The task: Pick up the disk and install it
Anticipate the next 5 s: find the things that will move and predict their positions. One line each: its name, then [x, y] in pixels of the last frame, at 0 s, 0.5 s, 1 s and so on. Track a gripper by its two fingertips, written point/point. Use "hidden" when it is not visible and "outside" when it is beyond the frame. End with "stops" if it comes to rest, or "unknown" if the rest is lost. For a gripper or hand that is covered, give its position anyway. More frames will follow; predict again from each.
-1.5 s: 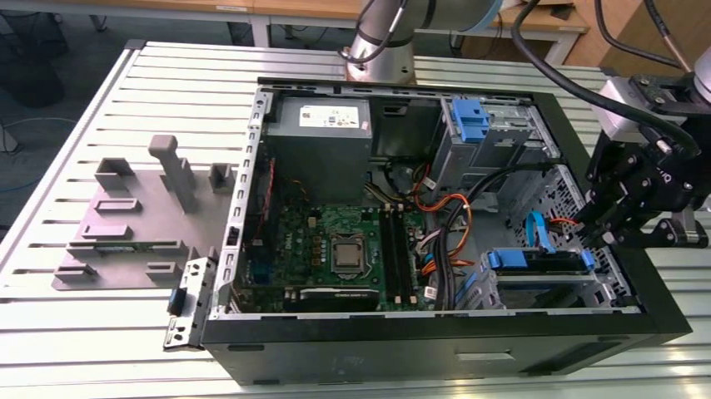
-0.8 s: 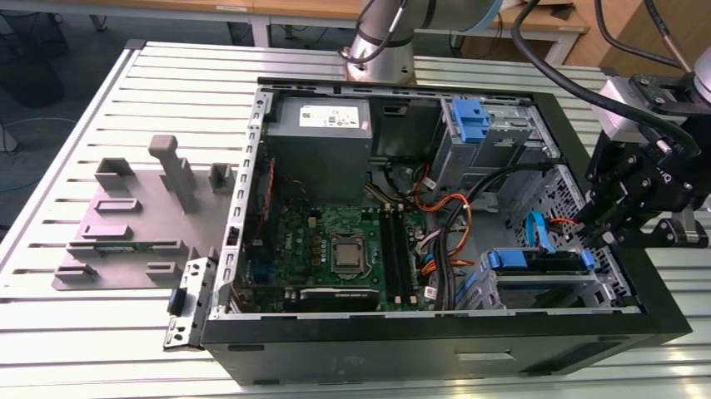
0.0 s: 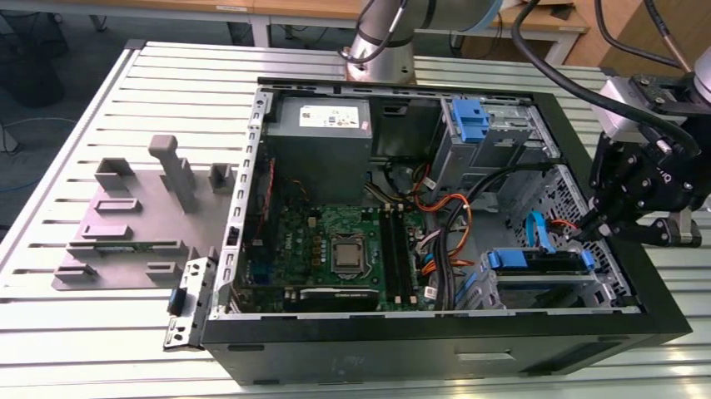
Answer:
black robot gripper: [570, 231]/[573, 236] [570, 231]/[573, 236] [570, 231]/[573, 236] [572, 229]/[575, 235] [572, 229]/[575, 235] [570, 231]/[573, 237] [568, 233]/[571, 239] [568, 237]/[571, 242] [569, 241]/[572, 246] [570, 244]/[574, 250] [571, 247]/[574, 252]

